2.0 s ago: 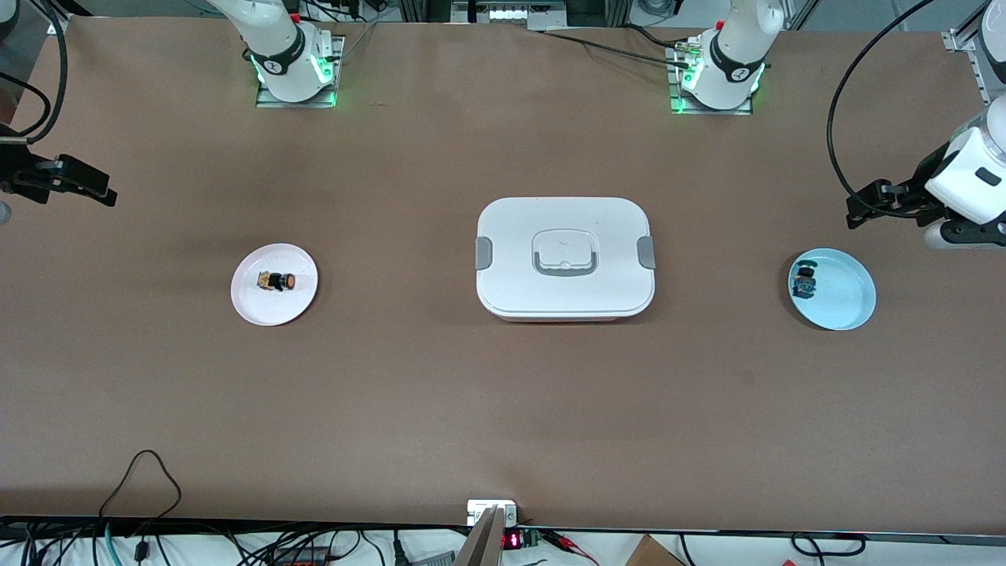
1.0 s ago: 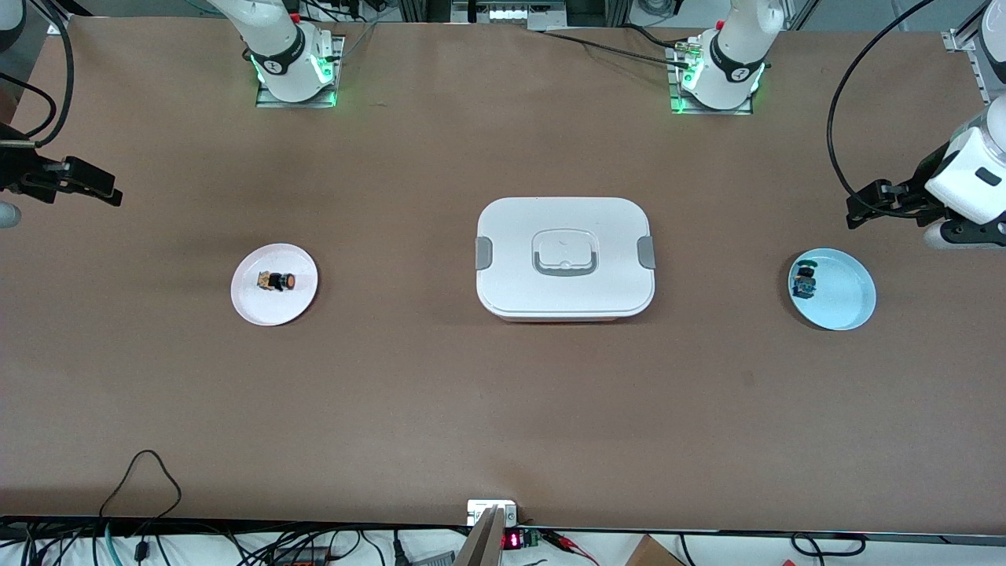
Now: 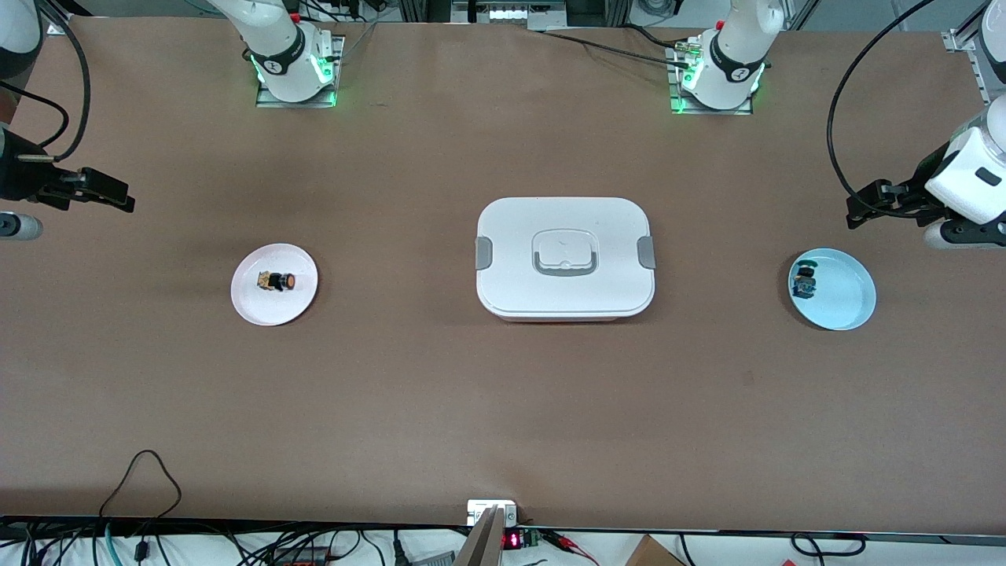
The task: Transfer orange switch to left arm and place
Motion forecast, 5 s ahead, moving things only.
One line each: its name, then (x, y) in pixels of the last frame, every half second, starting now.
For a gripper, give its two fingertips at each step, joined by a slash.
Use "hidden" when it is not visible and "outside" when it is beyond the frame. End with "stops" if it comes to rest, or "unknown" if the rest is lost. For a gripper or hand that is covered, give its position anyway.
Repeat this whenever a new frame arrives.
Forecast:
robot's right gripper: (70, 205)/(129, 206) (81, 210)/(139, 212) (101, 213)/(158, 212) (121, 229)/(176, 228) (140, 250)/(192, 249) (174, 270)/(222, 269) (209, 275)/(253, 273) (236, 279)/(278, 275) (247, 279)/(287, 276) (252, 281)/(292, 279) (256, 281)/(295, 279)

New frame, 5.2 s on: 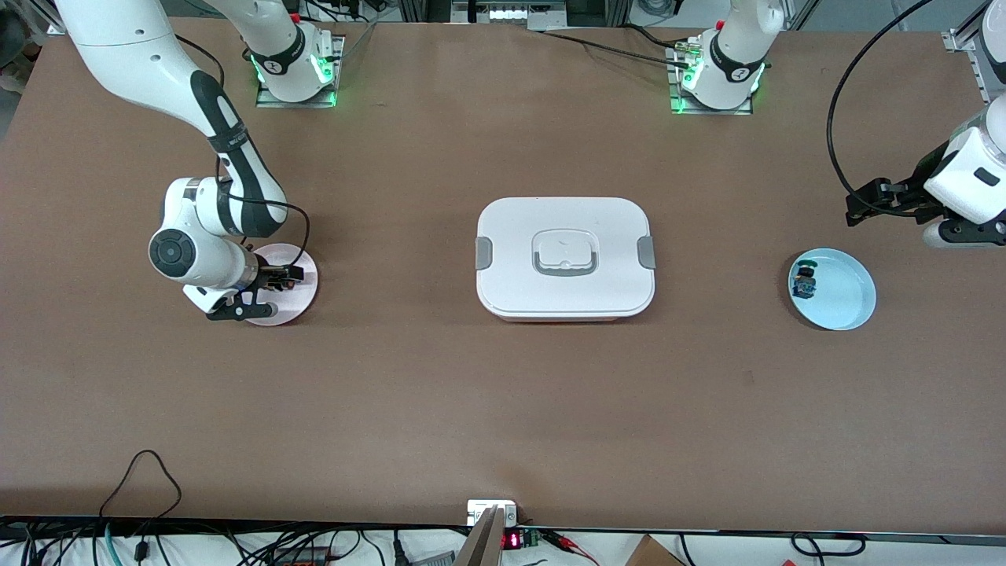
orange and black switch: (277, 281) (277, 281) (274, 282) (263, 284) (249, 284) (254, 277) (306, 266) (377, 246) (449, 223) (517, 202) (536, 199)
robot's left gripper: (851, 220)/(914, 219) (851, 220)/(914, 219) (851, 220)/(914, 219) (851, 220)/(914, 219) (848, 219)/(911, 217) (819, 194)/(877, 194) (764, 173)/(808, 180) (743, 201)/(762, 203) (642, 195)/(651, 203) (584, 210)/(589, 217) (558, 204)/(562, 210)
robot's right gripper: (257, 281)/(296, 278) (263, 281)/(292, 279) (264, 282)/(294, 280) (243, 288)/(276, 285) (236, 288)/(270, 281) (249, 283)/(282, 270) (301, 279)/(327, 248) (375, 265)/(384, 217) (460, 240)/(457, 190) (535, 225)/(532, 176) (563, 218)/(563, 169)

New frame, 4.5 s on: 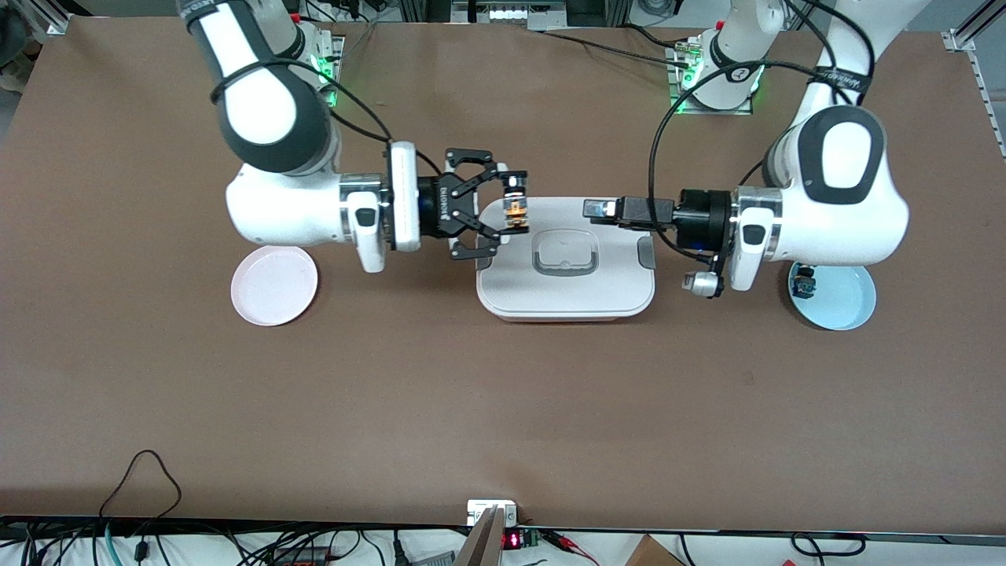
orange and black switch: (516, 203) (535, 199) (554, 195) (567, 197) (579, 200) (592, 203) (645, 222) (726, 235) hidden hidden hidden
robot's left gripper: (587, 208)/(592, 215) (562, 208)/(565, 214) (539, 193)/(543, 197) (540, 194)/(543, 197) (549, 198)/(552, 201) (570, 200)/(576, 207) (620, 216)/(633, 226) (710, 233)/(727, 245) (782, 248)/(800, 262) (838, 265)/(851, 283) (844, 276)/(851, 293)
robot's right gripper: (529, 227)/(526, 177) (562, 218)/(562, 169) (568, 218)/(568, 169) (570, 219)/(570, 170) (567, 229)/(569, 169) (554, 240)/(558, 175) (500, 276)/(511, 211) (423, 306)/(437, 244) (372, 307)/(386, 255) (359, 292)/(379, 261) (322, 269)/(357, 255)

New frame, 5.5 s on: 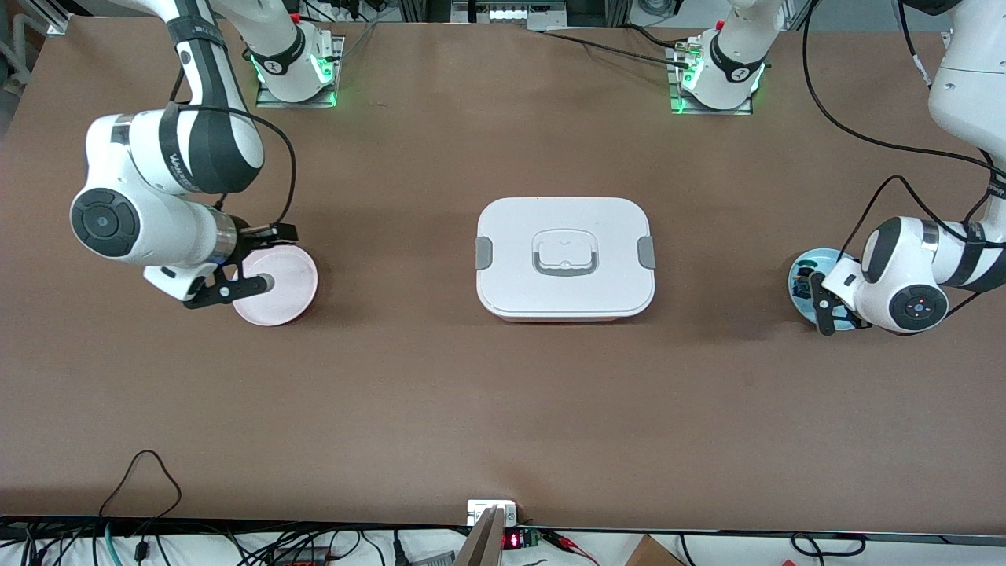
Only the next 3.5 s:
robot's left gripper: (842, 281)/(845, 299) (842, 276)/(847, 306) (847, 267)/(859, 310) (828, 253)/(860, 288) (788, 226)/(833, 255) (812, 247)/(871, 261) (816, 234)/(875, 236) (813, 229)/(873, 233)
robot's right gripper: (242, 252)/(289, 241) (122, 254)/(179, 253) (79, 241)/(135, 246) (79, 236)/(135, 240) (82, 225)/(138, 229) (81, 228)/(138, 231) (73, 224)/(132, 226) (74, 223)/(134, 225)

